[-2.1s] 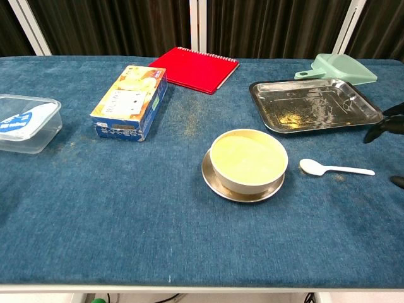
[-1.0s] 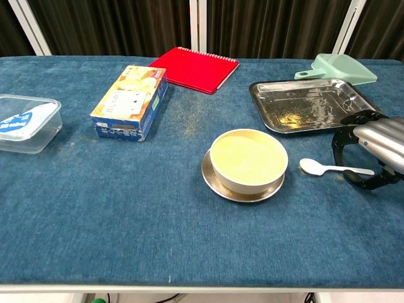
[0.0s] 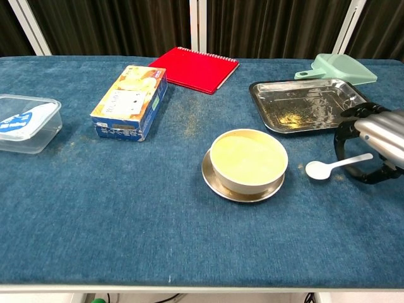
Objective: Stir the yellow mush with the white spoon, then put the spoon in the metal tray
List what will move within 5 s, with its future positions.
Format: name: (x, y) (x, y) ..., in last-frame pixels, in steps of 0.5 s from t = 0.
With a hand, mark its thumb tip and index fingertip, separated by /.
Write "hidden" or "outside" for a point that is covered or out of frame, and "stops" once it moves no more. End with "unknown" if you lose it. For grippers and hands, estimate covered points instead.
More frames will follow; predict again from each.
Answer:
white plastic spoon: (336, 165) (331, 127) (264, 118) (252, 140) (260, 146) (263, 147) (263, 147) (261, 147) (258, 131) (258, 121) (254, 129)
silver and black robot hand: (347, 167)/(342, 160) (343, 128)/(336, 118) (275, 112)/(265, 104) (261, 136)/(254, 130) (269, 144)/(258, 136) (271, 148)/(259, 138) (272, 148)/(263, 140) (268, 146)/(262, 140) (268, 129)/(260, 123) (266, 117)/(256, 112) (262, 124)/(251, 120)

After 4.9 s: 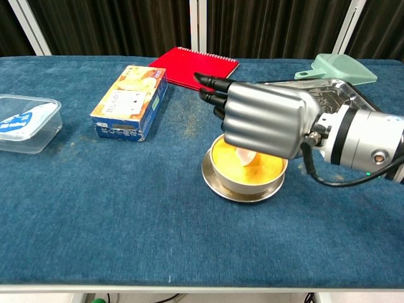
white plastic spoon: (254, 128) (253, 136) (265, 129) (264, 117) (257, 116) (258, 98) (263, 110) (249, 128) (258, 127) (267, 119) (266, 109)
silver and black robot hand: (261, 122)/(251, 119) (263, 129)/(252, 125) (276, 124)/(268, 118) (276, 118)/(266, 109) (264, 112)/(254, 109) (264, 93)/(254, 92) (268, 106)/(258, 104) (255, 125)/(245, 122) (268, 121)/(257, 117) (278, 114)/(269, 108) (276, 106)/(267, 100)

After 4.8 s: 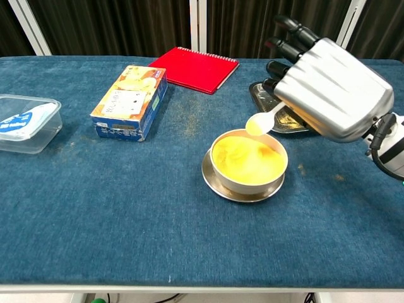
white plastic spoon: (275, 112) (253, 104) (238, 97) (248, 95) (248, 96) (251, 104) (261, 96) (293, 75) (303, 94) (304, 110) (304, 114)
silver and black robot hand: (286, 110)/(278, 102) (261, 101)/(251, 97) (244, 93)/(233, 92) (254, 91)/(243, 90) (254, 92)/(244, 90) (258, 99)/(247, 97) (269, 90)/(259, 86) (305, 73)/(297, 66) (314, 96)/(307, 88) (326, 110)/(313, 94) outside

